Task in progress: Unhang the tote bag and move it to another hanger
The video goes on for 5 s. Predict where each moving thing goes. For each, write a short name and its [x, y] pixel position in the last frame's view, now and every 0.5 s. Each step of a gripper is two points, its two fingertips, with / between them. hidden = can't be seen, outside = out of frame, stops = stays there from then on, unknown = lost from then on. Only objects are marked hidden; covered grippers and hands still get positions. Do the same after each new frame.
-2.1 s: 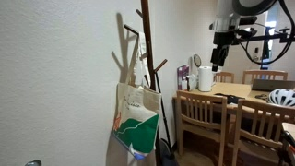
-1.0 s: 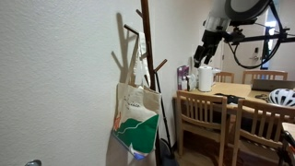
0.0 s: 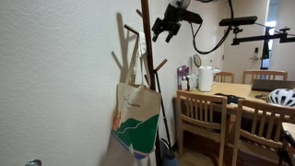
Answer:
printed canvas tote bag: [137, 110] [137, 110] [137, 110] [137, 110] [137, 110] [137, 110] [137, 109] [137, 109] [136, 106] [134, 97] [131, 90]
gripper: [166, 42]/[154, 42] [161, 34]/[148, 31] [160, 36]/[146, 33] [156, 36]/[142, 32] [151, 40]/[137, 38] [144, 43]/[131, 41] [141, 44]/[135, 43] [138, 44]/[137, 43] [136, 39]/[135, 39] [129, 26]/[128, 26] [123, 12]/[122, 12]

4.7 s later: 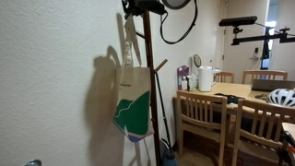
printed canvas tote bag: [133, 94] [129, 88] [130, 86] [137, 88] [137, 98] [141, 100] [139, 101] [146, 105] [152, 108] [160, 116] [170, 120]
gripper: [127, 18]/[126, 18] [119, 10]/[118, 10] [116, 9]/[115, 9] [112, 6]/[111, 6] [121, 22]/[120, 22] [123, 24]/[122, 24] [119, 24]/[119, 24] [122, 22]/[121, 22] [136, 27]/[136, 27] [148, 40]/[148, 40] [152, 49]/[152, 49]

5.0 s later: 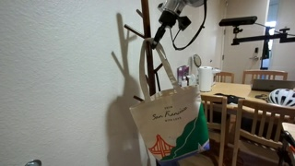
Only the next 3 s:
printed canvas tote bag: [170, 120] [167, 124] [166, 124] stops
gripper: [152, 49]/[152, 49] [154, 57]/[154, 57] [153, 60]/[153, 60] [153, 60]/[150, 62] [158, 50]/[151, 54] [166, 43]/[158, 48] [174, 39]/[165, 43]

